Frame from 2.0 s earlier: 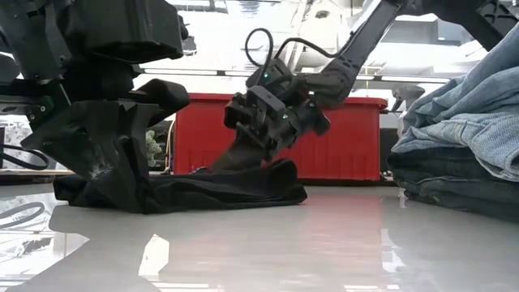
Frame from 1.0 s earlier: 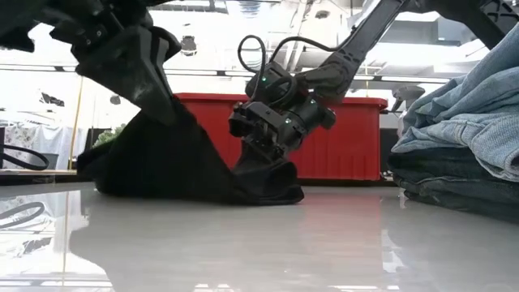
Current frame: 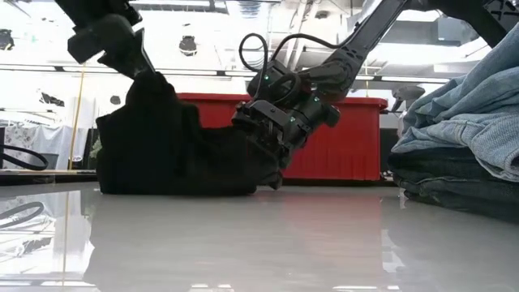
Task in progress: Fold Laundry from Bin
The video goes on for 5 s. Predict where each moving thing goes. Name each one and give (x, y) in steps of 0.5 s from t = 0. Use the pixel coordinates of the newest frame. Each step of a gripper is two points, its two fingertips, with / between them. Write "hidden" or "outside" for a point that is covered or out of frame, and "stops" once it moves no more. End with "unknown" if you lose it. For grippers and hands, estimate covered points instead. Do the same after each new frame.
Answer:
black garment: (174, 148) (166, 164) (177, 173) (180, 176) stops
robot's left gripper: (162, 89)/(162, 89) (146, 120)/(146, 120) (162, 146)/(163, 147) (180, 158)/(183, 164) (178, 136)/(182, 149) (166, 55)/(148, 47) (180, 121)/(145, 142) (191, 150)/(164, 178) (182, 165)/(158, 193) (181, 168)/(174, 176) (173, 177)/(173, 177)
robot's right gripper: (237, 219)/(237, 219) (240, 223)/(240, 223) (242, 228)/(242, 228) (244, 229)/(244, 229) (245, 229)/(245, 229) (245, 228)/(245, 228) (245, 228)/(245, 229) (245, 228)/(245, 228) (244, 227)/(244, 227) (244, 226)/(244, 227) (239, 203)/(240, 208)

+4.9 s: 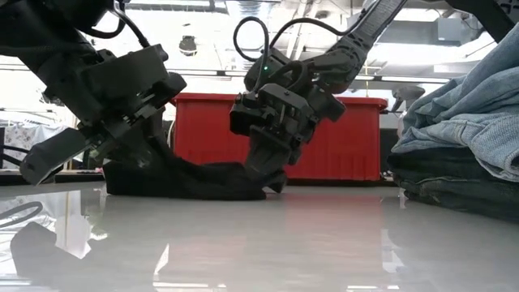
black garment: (180, 176) (189, 177) (187, 177) (198, 170) (204, 170) (204, 170) (199, 170) (192, 169) (189, 173) stops
robot's left gripper: (175, 176)/(174, 176) (171, 180)/(171, 180) (170, 180)/(170, 180) (209, 129)/(209, 129) (226, 144)/(226, 144) (226, 143)/(226, 143) (216, 147)/(216, 147) (233, 124)/(232, 125) (203, 136)/(199, 141) (205, 105)/(209, 106) (210, 118)/(212, 116)
robot's right gripper: (239, 210)/(239, 214) (249, 194)/(250, 199) (243, 167)/(244, 172) (255, 124)/(256, 129) (268, 128)/(269, 133) (233, 138)/(234, 142) (214, 159)/(216, 162) (214, 175)/(216, 176) (212, 185)/(214, 187) stops

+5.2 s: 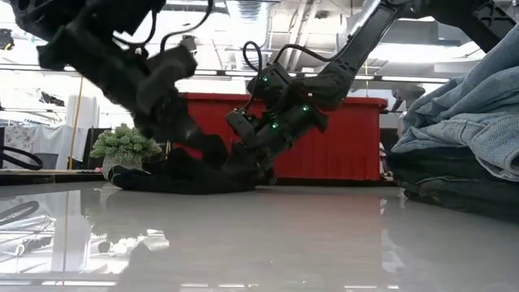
black garment: (187, 174) (190, 174) (192, 179) (190, 182) (186, 181) (181, 181) (177, 181) (166, 182) stops
robot's left gripper: (212, 143)/(213, 142) (186, 203)/(186, 203) (180, 215)/(180, 215) (164, 216)/(164, 216) (157, 160)/(156, 158) (130, 135)/(133, 123) (124, 132)/(135, 120) (95, 181)/(117, 163) (61, 152)/(81, 141) (86, 127)/(103, 113) (119, 99)/(134, 78)
robot's right gripper: (211, 184)/(213, 186) (210, 182)/(212, 184) (209, 160)/(210, 161) (225, 150)/(226, 152) (261, 127)/(261, 139) (226, 146)/(233, 156) (210, 185)/(221, 195) (206, 189)/(218, 199) (204, 189)/(216, 198) (202, 174)/(214, 185) (191, 154)/(200, 171)

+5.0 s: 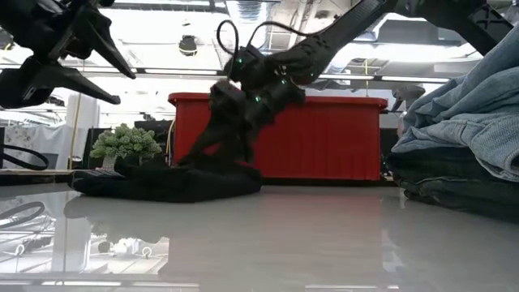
black garment: (168, 181) (168, 181) (168, 181) (167, 181) (160, 177) (139, 173) (131, 173) (129, 173) (124, 172) (123, 174) (122, 176)
robot's left gripper: (119, 99)/(134, 78) (76, 132)/(92, 108) (124, 137)/(136, 124) (121, 170)/(131, 164) (125, 156)/(126, 156) (116, 118)/(116, 118) (102, 125)/(102, 125) (99, 126)/(99, 126) (84, 124)/(84, 124) (49, 93)/(49, 93) (21, 96)/(20, 90)
robot's right gripper: (191, 154)/(200, 171) (191, 141)/(199, 157) (191, 126)/(197, 141) (189, 126)/(197, 143) (199, 118)/(205, 137) (203, 119)/(207, 138) (198, 131)/(198, 133) (188, 155)/(188, 155) (186, 195)/(186, 195) (187, 199)/(187, 199) (186, 199)/(186, 199)

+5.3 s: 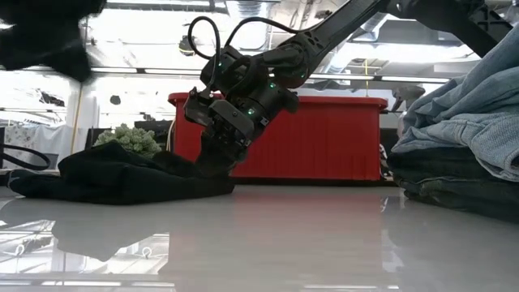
robot's left gripper: (72, 99)/(78, 89) (138, 138)/(145, 138) (121, 165)/(135, 164) (120, 148)/(132, 131) (133, 165)/(144, 156) (146, 179)/(157, 169) (151, 175)/(151, 175) (135, 140)/(135, 140) (109, 138)/(109, 137) (156, 83)/(158, 76) (157, 122)/(158, 120)
robot's right gripper: (186, 199)/(186, 199) (185, 199)/(185, 199) (185, 198)/(185, 199) (184, 198)/(184, 198) (182, 197)/(182, 197) (179, 194)/(179, 194) (179, 194)/(179, 195) (180, 195)/(180, 195) (179, 194)/(179, 194) (174, 189)/(174, 190) (181, 158)/(181, 159)

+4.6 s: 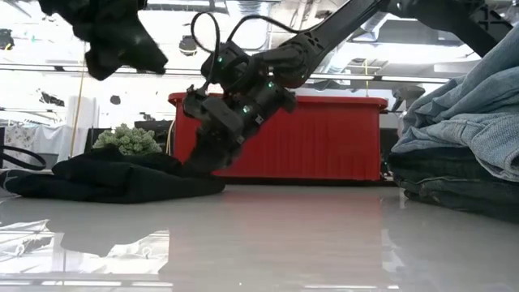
black garment: (115, 178) (115, 178) (114, 177) (114, 177) (114, 177) (114, 178) (116, 178) (116, 178) (141, 177) (211, 124) (302, 90)
robot's left gripper: (164, 73)/(165, 66) (160, 132)/(160, 131) (136, 168)/(137, 170) (129, 168)/(130, 170) (130, 168)/(131, 170) (130, 169)/(131, 170) (133, 168)/(134, 169) (133, 172)/(134, 173) (131, 115)/(130, 112) (129, 41)/(129, 39) (136, 29)/(136, 27)
robot's right gripper: (172, 182)/(172, 183) (182, 149)/(182, 150) (173, 142)/(173, 143) (163, 152)/(159, 140) (151, 170)/(144, 151) (164, 195)/(152, 173) (161, 188)/(144, 165) (150, 207)/(146, 189) (163, 210)/(163, 209) (202, 94)/(202, 94) (282, 25)/(282, 26)

